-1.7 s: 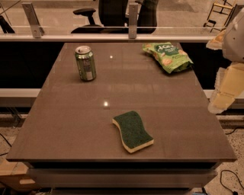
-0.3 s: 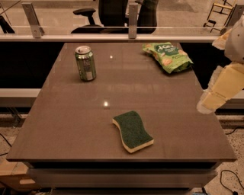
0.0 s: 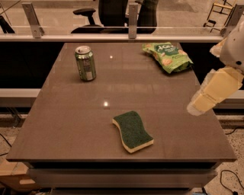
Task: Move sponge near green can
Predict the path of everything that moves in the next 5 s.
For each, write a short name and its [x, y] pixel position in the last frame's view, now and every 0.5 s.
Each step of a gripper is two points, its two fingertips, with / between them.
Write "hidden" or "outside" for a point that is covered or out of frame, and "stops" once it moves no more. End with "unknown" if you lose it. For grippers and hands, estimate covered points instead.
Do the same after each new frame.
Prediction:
robot gripper: [191, 111]/[211, 51] [178, 112]/[205, 60] [165, 112]/[195, 65] [152, 112]/[185, 68] [138, 112]/[174, 71] [129, 119]/[166, 83] [125, 126]/[162, 93] [123, 130]/[160, 98] [119, 132]/[156, 103] [115, 135]/[153, 108] [111, 138]/[149, 112]

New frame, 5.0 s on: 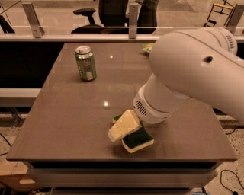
green and yellow sponge: [133, 131] [133, 131] [133, 131] [138, 128] [142, 126] [147, 120] [157, 108] [168, 90] [176, 70] [176, 54] [170, 42]
robot gripper: [111, 138]/[149, 112] [114, 140]/[150, 116] [116, 142]/[151, 120] [126, 139]/[147, 125] [132, 136]/[149, 124] [137, 130]/[154, 117] [148, 117]/[164, 104] [160, 100]/[175, 87] [170, 81]/[181, 67] [173, 65]/[181, 51] [167, 53]/[175, 40]

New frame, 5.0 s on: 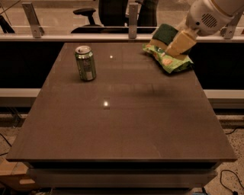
green and yellow sponge: [170, 42] [165, 40] [159, 38] [152, 39] [140, 46] [133, 54] [131, 60] [130, 66] [128, 69] [124, 71] [120, 74]
robot gripper: [167, 53]/[175, 40] [163, 51]/[170, 38] [159, 50]/[165, 36] [152, 51]/[158, 36] [141, 57]/[146, 42] [134, 64]/[138, 51] [132, 70]/[136, 57] [132, 74]/[134, 62] [129, 77]/[132, 65] [125, 79]/[128, 67] [122, 82]/[124, 70]

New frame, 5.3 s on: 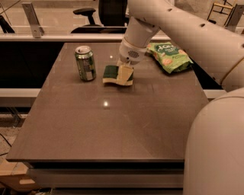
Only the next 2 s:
green and yellow sponge: [118, 75] [117, 77] [115, 79] stops
robot gripper: [120, 84]/[122, 72] [119, 86]/[120, 73] [117, 88]/[119, 75] [117, 89]/[119, 74] [116, 91]/[118, 72]

